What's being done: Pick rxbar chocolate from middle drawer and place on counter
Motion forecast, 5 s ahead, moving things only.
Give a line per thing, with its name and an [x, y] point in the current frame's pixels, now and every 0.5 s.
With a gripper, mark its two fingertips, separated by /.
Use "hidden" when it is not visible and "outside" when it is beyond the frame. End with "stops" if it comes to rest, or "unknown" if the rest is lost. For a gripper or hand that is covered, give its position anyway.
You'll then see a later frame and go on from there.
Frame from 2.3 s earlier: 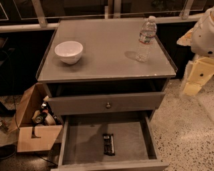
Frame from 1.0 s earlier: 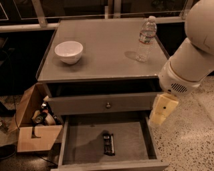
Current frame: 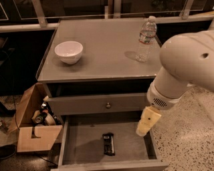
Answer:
robot gripper with yellow fingers: [140, 135]/[152, 97] [136, 138]/[151, 102] [136, 138]/[151, 103] [130, 144]/[148, 112] [124, 148]/[145, 118] [116, 149]/[140, 123] [112, 148]/[137, 124] [107, 146]/[134, 127] [104, 146]/[132, 129] [102, 147]/[131, 132] [97, 150]/[127, 138]

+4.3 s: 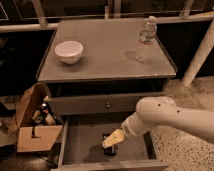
robot gripper with yellow fingers: [104, 146]/[132, 129] [99, 149]/[128, 136] [97, 149]/[127, 139] [96, 148]/[126, 140] [95, 146]/[126, 141] [94, 147]/[125, 142] [92, 148]/[123, 146] [90, 149]/[122, 150] [89, 148]/[120, 152] [89, 146]/[120, 152] [90, 146]/[120, 151]

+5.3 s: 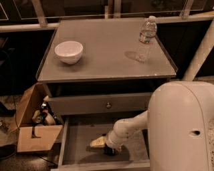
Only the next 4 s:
black rxbar chocolate bar: [109, 145] [109, 145] [109, 145] [109, 145] [109, 145] [109, 145] [103, 141] [102, 140] [101, 139]
robot gripper with yellow fingers: [91, 145]/[120, 151] [91, 146]/[120, 151] [93, 146]/[121, 151] [100, 149]/[121, 151] [106, 150]/[121, 151] [106, 150]/[121, 151] [105, 150]/[110, 151] [104, 150]/[109, 151] [103, 150]/[107, 151]

